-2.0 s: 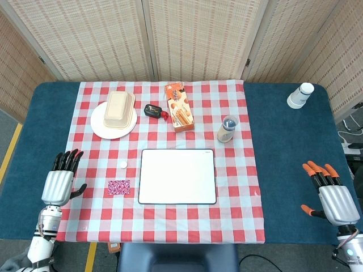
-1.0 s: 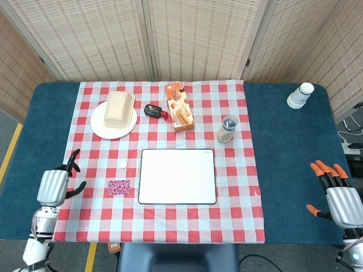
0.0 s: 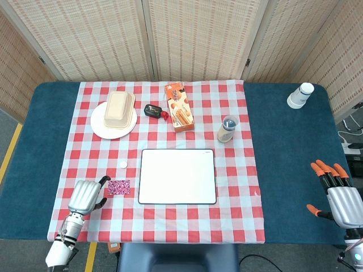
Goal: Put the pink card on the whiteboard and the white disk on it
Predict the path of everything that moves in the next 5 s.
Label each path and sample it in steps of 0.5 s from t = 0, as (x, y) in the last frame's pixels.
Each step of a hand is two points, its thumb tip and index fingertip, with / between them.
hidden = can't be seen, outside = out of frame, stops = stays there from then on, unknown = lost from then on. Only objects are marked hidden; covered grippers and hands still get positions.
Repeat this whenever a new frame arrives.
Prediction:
pink patterned card: (119, 187) (119, 187) (119, 187) (119, 187) (119, 187) (119, 187) (121, 186) (133, 181) (165, 177) (179, 177) (173, 172)
left robot hand: (105, 199)/(109, 178) (112, 198)/(116, 176) (115, 198)/(119, 177) (115, 197)/(119, 178) (115, 196)/(119, 179) (114, 196)/(117, 180) (115, 194)/(119, 177) (125, 190)/(130, 172) (157, 184)/(163, 168) (172, 185)/(179, 167) (167, 178)/(174, 161)
right robot hand: (307, 205)/(311, 164) (307, 205)/(311, 163) (308, 204)/(313, 162) (308, 204)/(313, 162) (308, 205)/(312, 162) (308, 204)/(313, 162) (308, 204)/(313, 162) (308, 204)/(312, 162) (310, 203)/(316, 161) (314, 202)/(321, 159) (313, 201)/(320, 159)

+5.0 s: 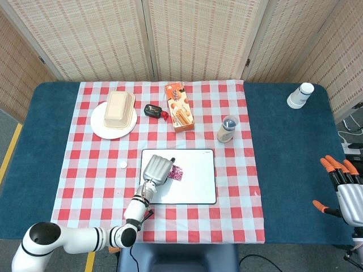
small white disk: (124, 165) hidden hidden (124, 165) (124, 165) (124, 165) (124, 165) (125, 163) (144, 167) (168, 173) (174, 172)
left robot hand: (167, 178)/(174, 161) (144, 171)/(151, 154) (129, 172)/(136, 156) (122, 172)/(128, 156) (120, 170)/(126, 157) (120, 170)/(126, 157) (121, 169)/(126, 158) (122, 168)/(127, 157) (140, 172)/(146, 160) (164, 177)/(170, 167) (171, 177)/(177, 166)

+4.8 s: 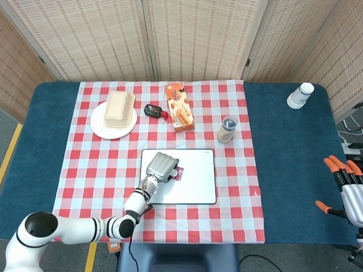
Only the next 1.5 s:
left robot hand: (170, 177)/(176, 167) (172, 176)/(178, 165) (170, 177)/(176, 165) (168, 173)/(175, 159)

